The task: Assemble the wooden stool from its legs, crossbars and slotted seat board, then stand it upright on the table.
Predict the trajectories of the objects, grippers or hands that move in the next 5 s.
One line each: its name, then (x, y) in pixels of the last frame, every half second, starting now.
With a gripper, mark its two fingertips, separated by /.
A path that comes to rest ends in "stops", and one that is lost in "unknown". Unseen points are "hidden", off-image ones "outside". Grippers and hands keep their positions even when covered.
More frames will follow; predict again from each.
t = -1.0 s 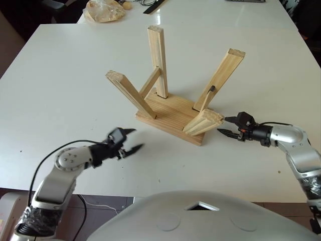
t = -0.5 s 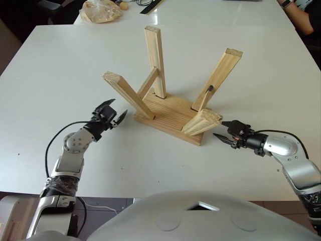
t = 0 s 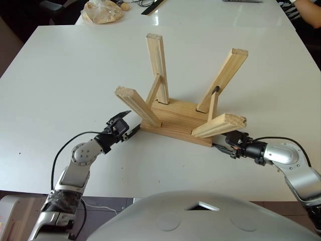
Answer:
wooden stool: (180, 105) (183, 104) (181, 103) (179, 105) (176, 109) (175, 111) (175, 111) (176, 108) (177, 100) (182, 92) (199, 84)
left gripper: (131, 110)/(141, 124) (134, 128)/(143, 142) (126, 120)/(136, 137) (118, 113)/(128, 131) (113, 113)/(122, 131) (118, 119)/(128, 135) (129, 128)/(140, 143) (136, 133)/(146, 147) (137, 131)/(144, 143) (133, 128)/(138, 140) (110, 121)/(115, 137)
right gripper: (217, 132)/(212, 145) (230, 124)/(226, 138) (233, 118)/(229, 134) (233, 115)/(229, 132) (233, 117)/(230, 132) (228, 122)/(224, 138) (218, 129)/(214, 148) (215, 132)/(210, 150) (219, 127)/(216, 140) (223, 124)/(221, 133) outside

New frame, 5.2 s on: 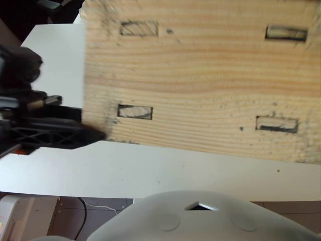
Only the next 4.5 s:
wooden stool: (206, 80) (196, 98) (193, 111) (190, 120) (186, 115) (186, 90) (184, 78) stops
left gripper: (100, 118)/(106, 136) (114, 137)/(118, 151) (124, 134)/(129, 144) (118, 128)/(124, 138) (114, 116)/(120, 123) (104, 88)/(107, 89) (90, 85)/(112, 87) (96, 84)/(123, 87) (110, 90)/(136, 91) (113, 89)/(134, 89)
right gripper: outside (296, 143)/(293, 135) (270, 150)/(268, 143) (260, 156)/(257, 156) (247, 135)/(243, 147) (243, 99)/(243, 94) (241, 61)/(246, 46) (232, 75)/(244, 71) (228, 90)/(245, 89) (229, 86)/(248, 86)

